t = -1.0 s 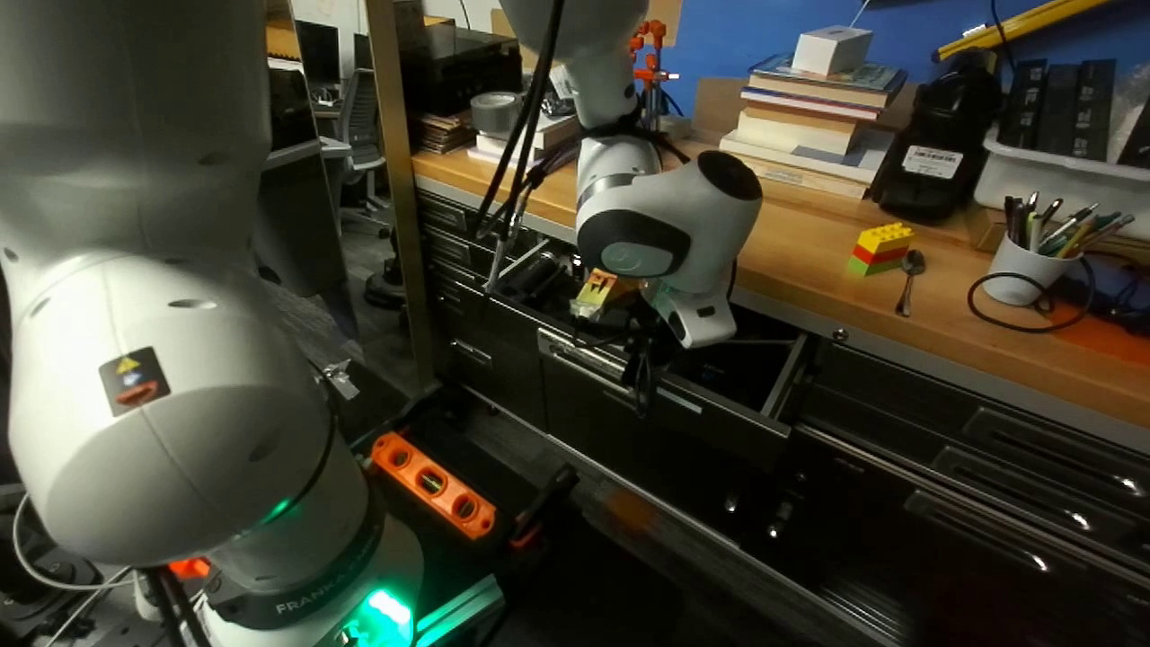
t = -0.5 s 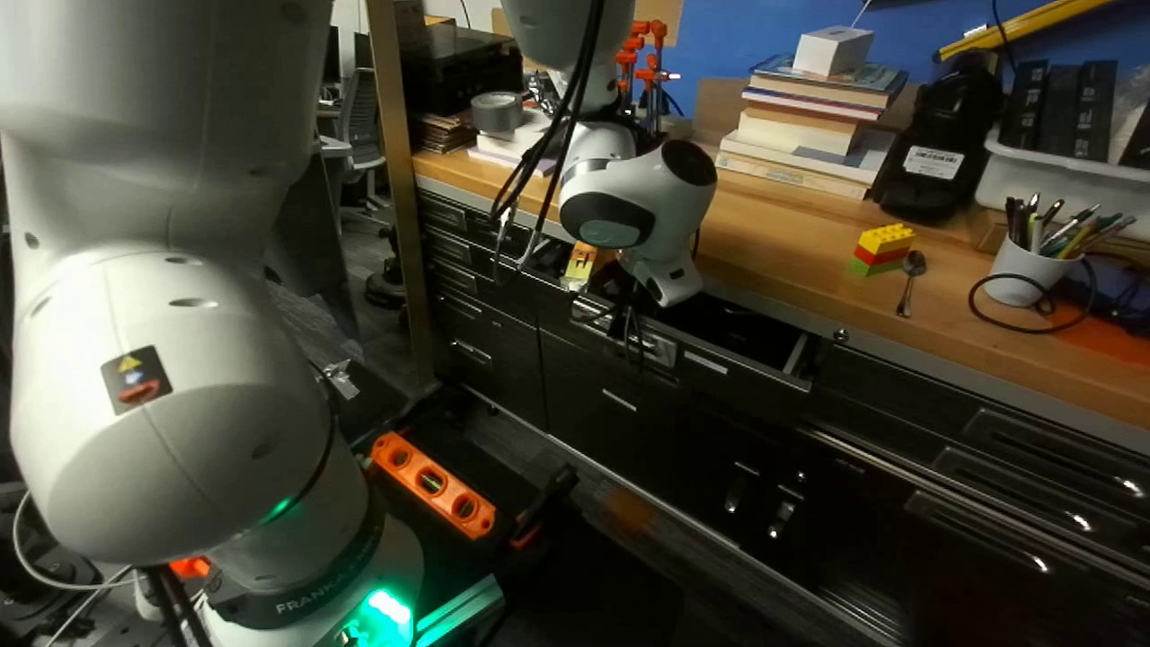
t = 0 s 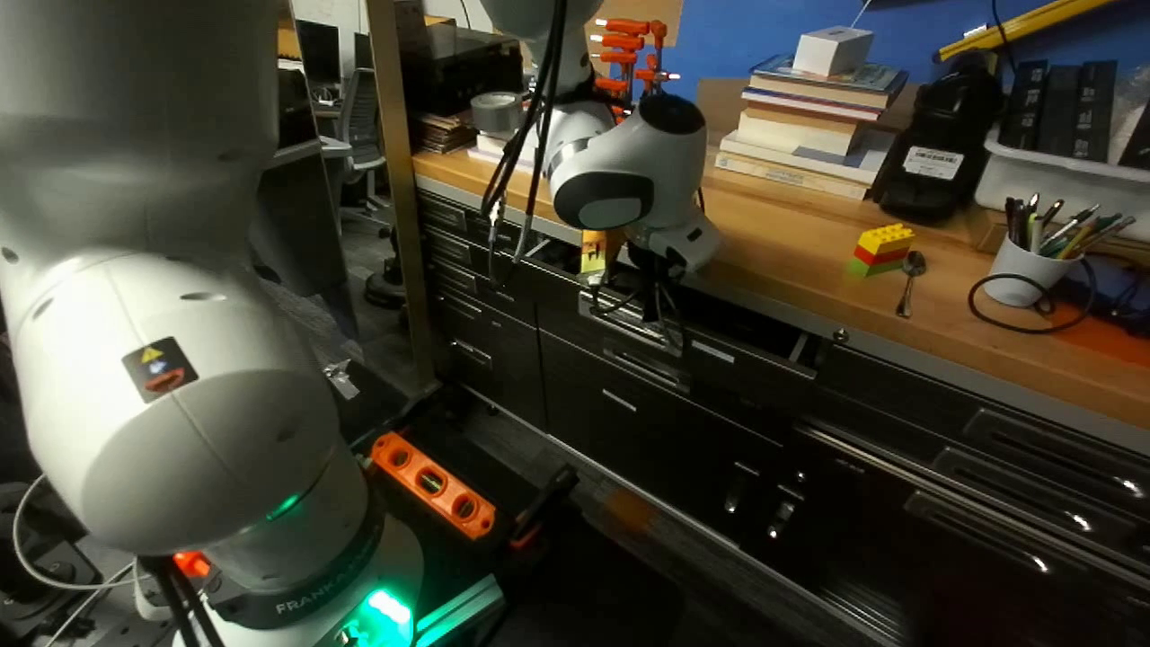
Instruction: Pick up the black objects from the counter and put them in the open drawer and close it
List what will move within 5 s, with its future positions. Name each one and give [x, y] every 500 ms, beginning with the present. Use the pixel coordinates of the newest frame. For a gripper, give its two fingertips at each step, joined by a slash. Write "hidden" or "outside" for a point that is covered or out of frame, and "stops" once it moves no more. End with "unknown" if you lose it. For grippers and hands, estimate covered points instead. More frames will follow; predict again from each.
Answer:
gripper: [647, 319]/[645, 276] [695, 384]/[683, 338] [675, 418]/[654, 383] [632, 411]/[610, 382] [614, 403]/[603, 370] [616, 382]/[619, 346] [607, 354]/[618, 319] [613, 359]/[623, 324] [680, 380]/[675, 344] [739, 352]/[705, 314] [788, 293]/[725, 256]

